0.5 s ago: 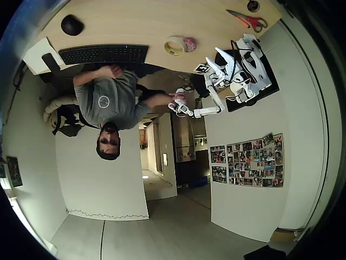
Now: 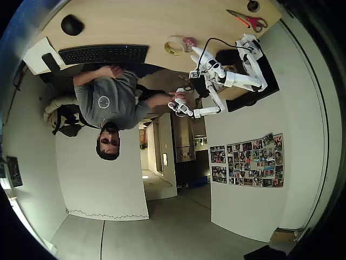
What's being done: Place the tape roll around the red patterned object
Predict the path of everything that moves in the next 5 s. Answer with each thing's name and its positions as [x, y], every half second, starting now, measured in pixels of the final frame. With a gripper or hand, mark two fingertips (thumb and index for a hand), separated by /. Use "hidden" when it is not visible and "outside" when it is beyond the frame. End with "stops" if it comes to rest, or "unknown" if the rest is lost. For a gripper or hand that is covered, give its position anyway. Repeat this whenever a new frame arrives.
masking tape roll: [175, 46] [175, 46] [175, 46] [175, 46] [175, 46] [175, 46] [175, 46] [176, 47] [177, 51] [185, 63] [194, 70]
white robot gripper: [192, 47]/[191, 56] [191, 50]/[189, 59] [191, 52]/[188, 62] [190, 45]/[184, 56] [185, 43]/[179, 55] [180, 41]/[174, 52] [177, 37]/[173, 48] [179, 37]/[176, 45] [179, 41]/[178, 45] [187, 52]/[187, 56] [197, 60]/[196, 63]
hand on the right: [169, 94]/[172, 105] [168, 98]/[171, 110] [168, 102]/[169, 115] [166, 100]/[167, 114] [163, 100]/[164, 113] [160, 97]/[159, 111] [158, 93]/[157, 106] [161, 94]/[160, 105] [166, 101]/[167, 113] [173, 106]/[175, 117] [176, 105]/[179, 116]

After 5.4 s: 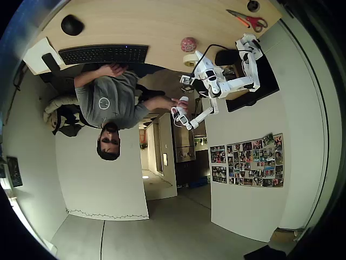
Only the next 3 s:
masking tape roll: [192, 60] [190, 55] [189, 51] [191, 44] stops
white robot gripper: [196, 51]/[195, 54] [194, 46]/[193, 50] [192, 44]/[191, 49] [193, 47]/[190, 55] [200, 50]/[197, 59] [203, 52]/[200, 62] [201, 52]/[200, 62]
hand on the left: [119, 75]/[126, 68] [119, 75]/[126, 68] [119, 75]/[125, 69] [119, 75]/[125, 69] [120, 75]/[127, 68] [123, 76]/[131, 67] [128, 72]/[129, 64]

